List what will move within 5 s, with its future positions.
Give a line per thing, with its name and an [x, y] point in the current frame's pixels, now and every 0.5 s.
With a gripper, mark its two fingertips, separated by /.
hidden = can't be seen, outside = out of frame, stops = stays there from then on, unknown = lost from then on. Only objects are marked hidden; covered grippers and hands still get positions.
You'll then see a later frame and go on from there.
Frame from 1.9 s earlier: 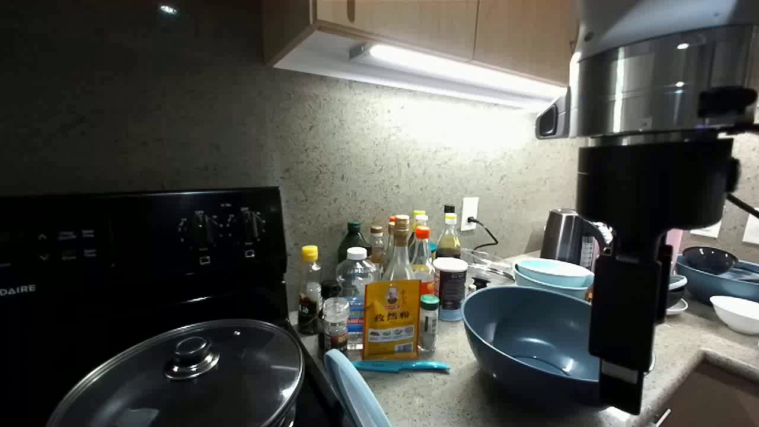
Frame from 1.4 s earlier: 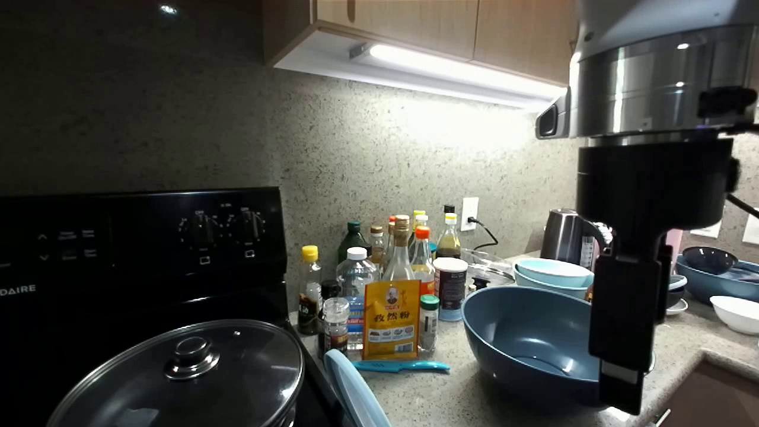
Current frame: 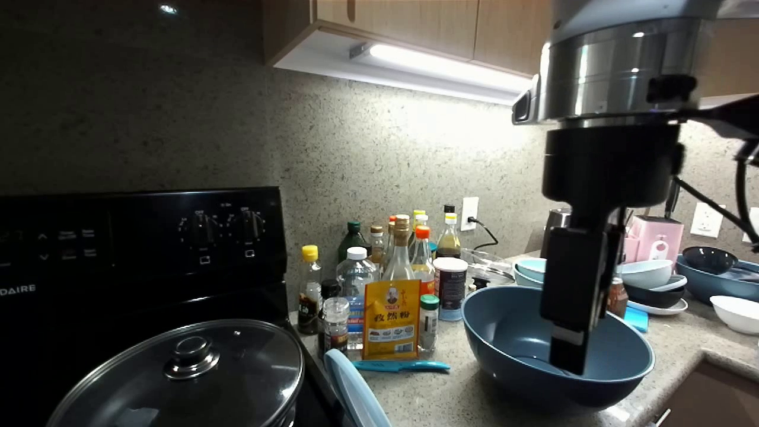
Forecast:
gripper: [592, 316]/[568, 365] [514, 300]/[485, 333] [511, 301]/[481, 334] [448, 299]/[409, 329] [365, 332]/[314, 367] [358, 336]/[306, 370] [362, 340]/[312, 374] [369, 358]/[317, 391] [370, 387]/[322, 413] [357, 397]/[335, 409] [360, 376]/[355, 378]

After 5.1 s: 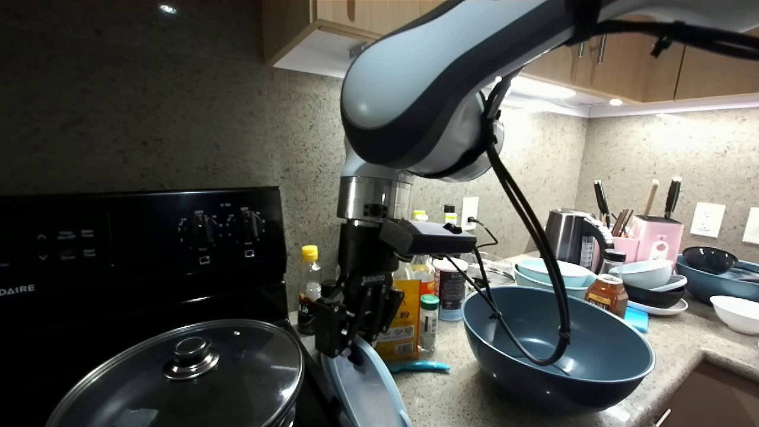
translucent plastic lid with light blue rim: [365, 395] [353, 367] [374, 323] [412, 296] [370, 314] [347, 329] [342, 334] [374, 325] [420, 313] [474, 304] [521, 280]
gripper: [360, 371]/[356, 373] [350, 326]/[347, 328] [365, 282]/[361, 284] [414, 256]/[411, 257] [375, 273]/[371, 274] [353, 284]/[349, 285] [350, 286]/[346, 287] [360, 284]/[356, 284] [434, 278]/[430, 278] [487, 274]/[483, 274] [539, 250]/[535, 249]

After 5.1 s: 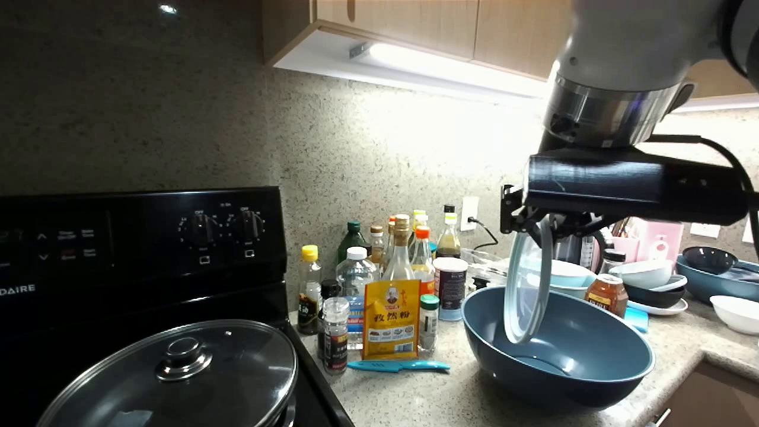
translucent plastic lid with light blue rim: [528, 276] [532, 280] [537, 282] [556, 291] [575, 300] [574, 322] [570, 345] [565, 367] stops
gripper: [544, 249]/[540, 249] [548, 251]/[544, 251] [555, 256]/[551, 255] [582, 259]/[578, 259] [594, 275]/[590, 275] [593, 277]/[589, 276] [593, 277]/[589, 276] [601, 279]/[584, 275] [617, 278]/[570, 269] [625, 275]/[562, 264] [634, 276]/[566, 263]

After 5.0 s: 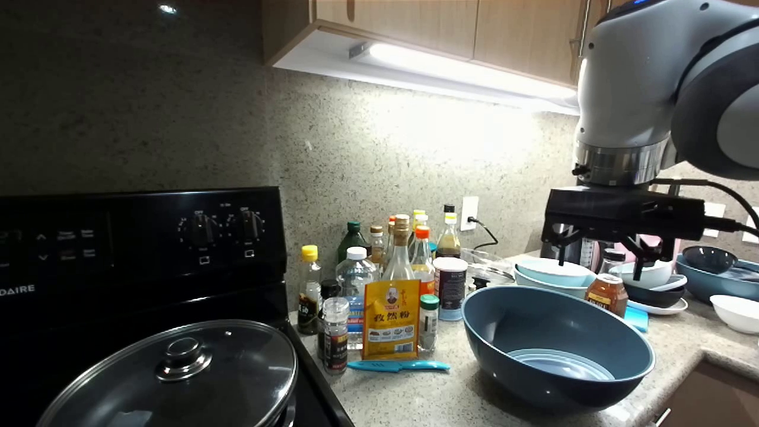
gripper: [634, 276]/[566, 263] [671, 287]/[608, 267] [679, 290]/[617, 268] [663, 287]/[608, 264] [625, 260]/[587, 241] [624, 264]/[587, 245] [623, 284]/[586, 266] [621, 275]/[576, 260] stops

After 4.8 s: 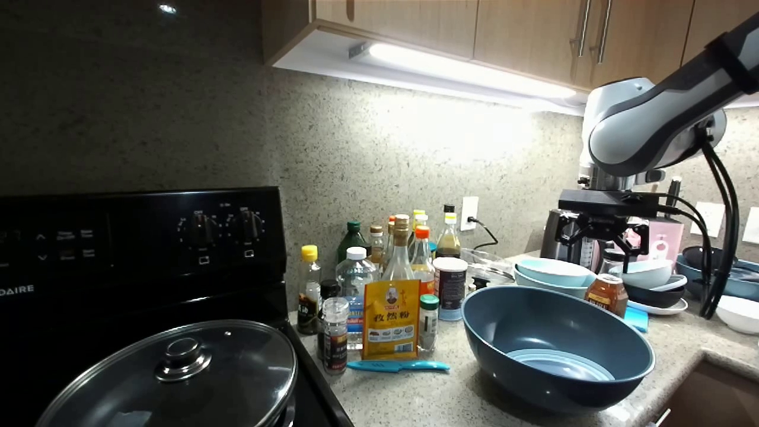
gripper: [624, 272]/[573, 262] [626, 276]/[575, 267] [627, 277]/[576, 267] [642, 288]/[591, 275] [644, 290]/[594, 276] [641, 276]/[592, 263] [641, 275]/[592, 262] [642, 280]/[594, 267] [631, 281]/[599, 272] [624, 279]/[602, 273] [622, 277]/[601, 271]

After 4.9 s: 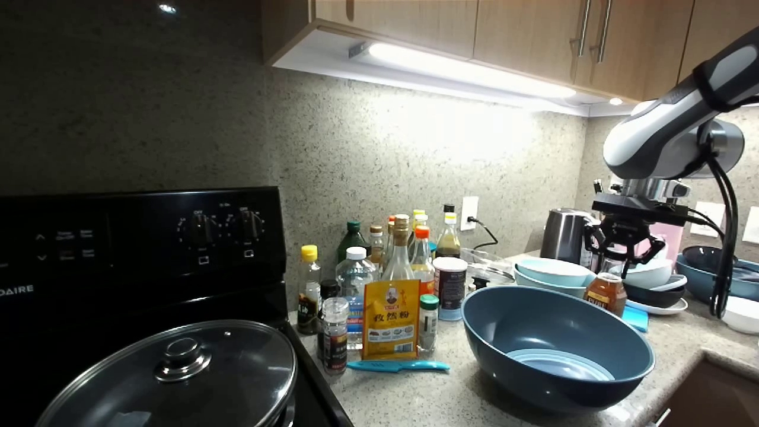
iced tea bottle with black cap: [605, 299] [599, 290] [602, 288] [605, 287] [607, 281] [605, 262] [604, 244] [600, 234] [590, 243] [577, 255] [563, 265]
gripper: [623, 278]/[601, 272] [620, 269]/[598, 263] [621, 263]/[600, 257] [622, 259]/[601, 253] [630, 259]/[607, 253] [636, 229]/[613, 223] [637, 212]/[612, 207] [623, 207]/[598, 201] [612, 213]/[587, 209] [592, 225]/[568, 222] [579, 235]/[555, 232]

